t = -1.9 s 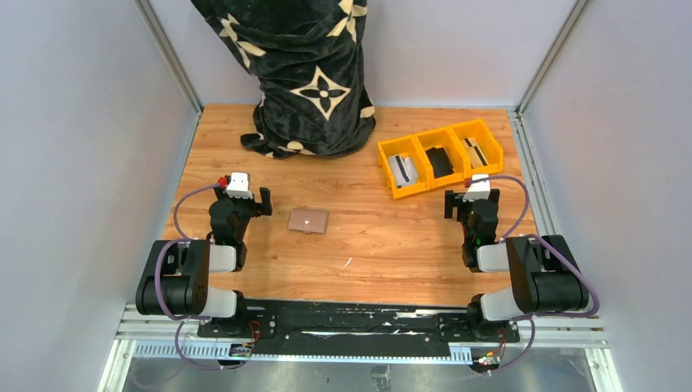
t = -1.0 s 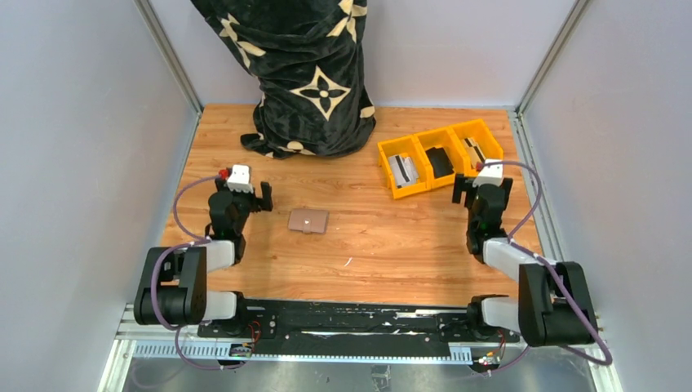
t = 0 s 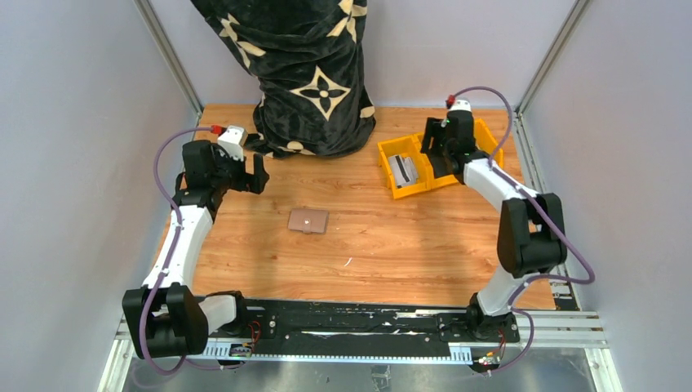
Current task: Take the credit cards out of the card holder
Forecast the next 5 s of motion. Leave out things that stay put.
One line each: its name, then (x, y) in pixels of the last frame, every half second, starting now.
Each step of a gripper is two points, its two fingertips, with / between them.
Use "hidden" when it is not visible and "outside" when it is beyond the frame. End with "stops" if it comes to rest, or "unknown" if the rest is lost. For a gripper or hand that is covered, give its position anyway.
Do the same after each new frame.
pink card holder: (308, 221) (308, 221) (308, 221) (308, 221) (308, 221) (308, 221) (308, 221) (308, 221) (310, 223) (317, 238) (292, 207)
yellow three-compartment bin: (440, 158) (439, 162) (432, 175) (408, 182) (397, 184) stops
robot's left gripper: (239, 167)/(268, 175) (249, 186)/(274, 200) (249, 187)/(273, 203) (249, 189)/(273, 206) (248, 193)/(271, 211) (241, 188)/(265, 207) (236, 187)/(262, 205) (236, 185)/(262, 203) (237, 181)/(262, 200) (240, 186)/(266, 201) (255, 198)/(279, 203)
robot's right gripper: (424, 141)/(446, 143) (416, 155)/(431, 154) (409, 169)/(414, 168) (379, 181)/(384, 180) (361, 178)/(380, 176) (305, 202)/(327, 186) (296, 230)/(311, 210) (297, 230)/(310, 210) (299, 231)/(312, 210) (308, 243)/(321, 227) (289, 215)/(305, 198)

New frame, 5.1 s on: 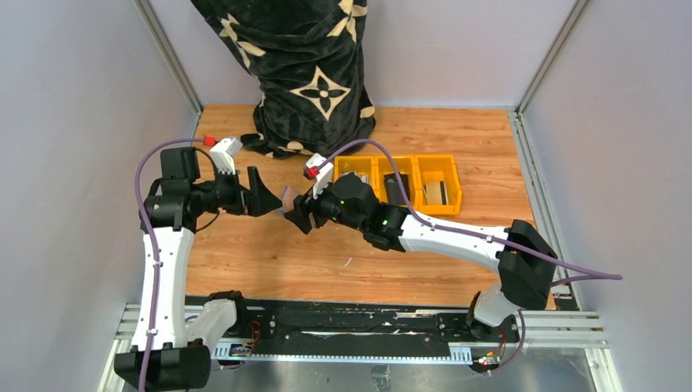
pink card holder: (289, 203) (282, 201) (280, 202) (290, 208) (295, 212) (294, 214) (296, 217) (289, 208) (272, 189) (269, 187) (266, 185)
robot's left gripper: (257, 198)/(281, 202) (269, 206)/(287, 205) (277, 205)/(280, 205) (281, 203)/(284, 204) (282, 206)/(284, 209) (281, 208)/(283, 211) (279, 207)/(286, 218) (277, 205)/(280, 207) (258, 188)/(262, 188) stops
robot's right gripper: (286, 214)/(302, 197) (274, 218)/(291, 199) (267, 220)/(289, 194) (310, 191)/(319, 169) (313, 213)/(309, 200) (300, 216)/(297, 213) (300, 218)/(300, 215) (300, 204)/(307, 192) (284, 190)/(301, 181) (268, 200)/(284, 194) (266, 193)/(274, 190)

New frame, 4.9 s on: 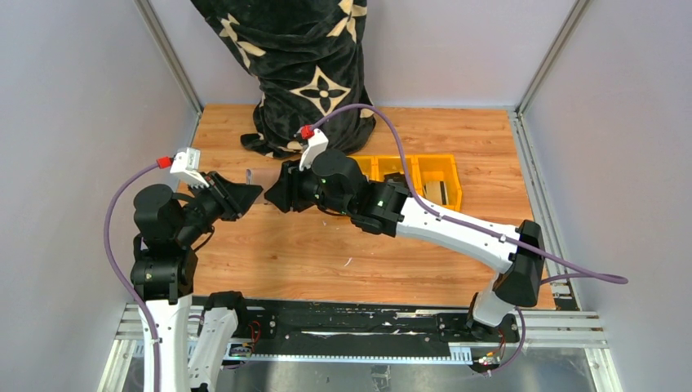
pink card holder: (266, 185) (265, 184) (269, 176) (283, 176) (291, 191) (298, 209) (297, 209) (296, 210) (294, 195) (294, 196) (296, 205)
robot's left gripper: (256, 186)/(260, 185) (253, 183)/(257, 183) (254, 177)/(258, 177) (266, 173)/(269, 174) (273, 184)/(275, 186) (280, 204)/(282, 207) (283, 214)/(284, 218) (277, 204)/(288, 226) (280, 217)/(286, 228) (277, 213)/(280, 216) (271, 202)/(271, 202)
robot's right gripper: (265, 194)/(276, 190) (268, 190)/(268, 190) (269, 225)/(282, 211) (310, 194)/(327, 182) (289, 202)/(297, 194) (301, 200)/(301, 191) (302, 215)/(298, 203) (291, 209)/(291, 207) (294, 188)/(294, 185) (294, 190)/(294, 187) (296, 198)/(294, 189)

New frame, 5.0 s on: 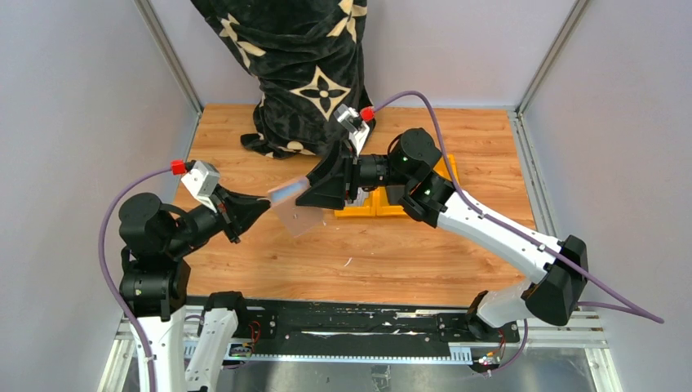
pink card holder: (296, 206) (261, 207) (248, 220) (262, 214) (256, 221) (264, 211) (271, 217) (277, 224) (283, 230) (283, 214) (282, 204)
robot's left gripper: (270, 201)/(270, 201) (254, 187)/(254, 187) (252, 191)/(252, 192) (250, 191)/(250, 191) (250, 191)/(251, 191) (250, 192)/(250, 192) (247, 187)/(275, 219) (265, 203)/(279, 226) (279, 225)/(279, 226) (279, 208)/(279, 208) (277, 198)/(277, 198)
robot's right gripper: (296, 199)/(294, 188) (306, 207)/(304, 179) (267, 254)/(277, 215) (236, 257)/(254, 221) (234, 232)/(265, 208) (272, 207)/(275, 205) (303, 177)/(303, 177) (291, 218)/(291, 218) (288, 222)/(288, 222) (302, 243)/(291, 226) (309, 245)/(305, 239)

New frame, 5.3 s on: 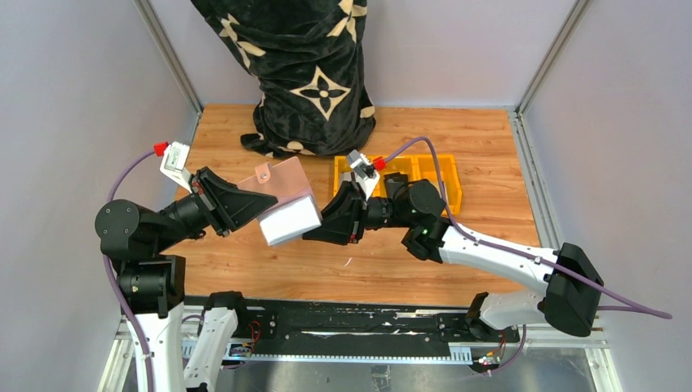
pink card holder: (281, 200) (282, 202) (283, 205) (282, 205) (279, 202) (277, 200) (276, 198) (279, 203) (282, 208) (288, 215) (291, 218)
robot's left gripper: (276, 196)/(276, 196) (276, 198)/(276, 198) (276, 199)/(276, 199) (275, 200)/(275, 200) (274, 200)/(274, 200) (273, 199)/(273, 199) (272, 198)/(272, 199) (273, 200)/(273, 200) (275, 202)/(275, 202) (275, 204)/(276, 206) (270, 202)/(281, 229)
robot's right gripper: (302, 233)/(301, 229) (297, 218)/(297, 204) (298, 224)/(295, 201) (315, 253)/(306, 225) (305, 231)/(305, 214) (301, 226)/(301, 212) (293, 220)/(293, 209) (290, 216)/(290, 193) (292, 212)/(290, 193) (289, 206)/(289, 206) (301, 208)/(301, 207)

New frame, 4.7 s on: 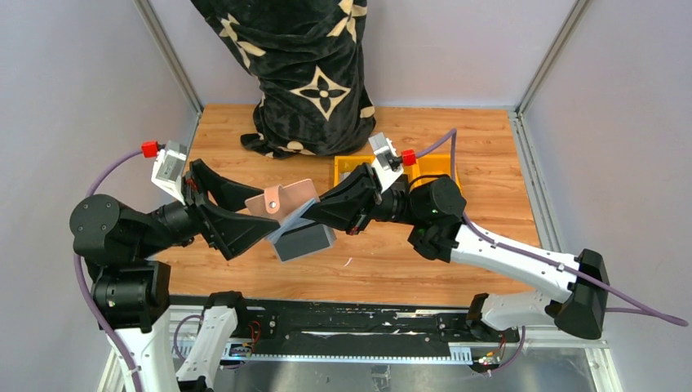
pink card holder: (292, 219) (290, 217) (290, 222) (289, 224) (287, 221) (289, 223) (295, 220) (298, 230) (293, 226) (284, 197) (283, 188)
robot's left gripper: (267, 191)/(278, 218) (271, 217)/(280, 241) (274, 231)/(279, 248) (271, 232)/(276, 243) (266, 228)/(267, 230) (268, 213)/(268, 214) (274, 214)/(274, 215) (279, 231)/(279, 231) (271, 220)/(286, 244) (277, 219)/(285, 232) (278, 214)/(280, 216)
robot's right gripper: (298, 209)/(298, 208) (294, 207)/(294, 206) (293, 209)/(293, 209) (292, 211)/(292, 211) (288, 212)/(288, 211) (297, 233)/(290, 220) (301, 227)/(300, 214) (292, 227)/(291, 226) (284, 228)/(284, 228) (287, 186)/(287, 186) (293, 179)/(293, 179)

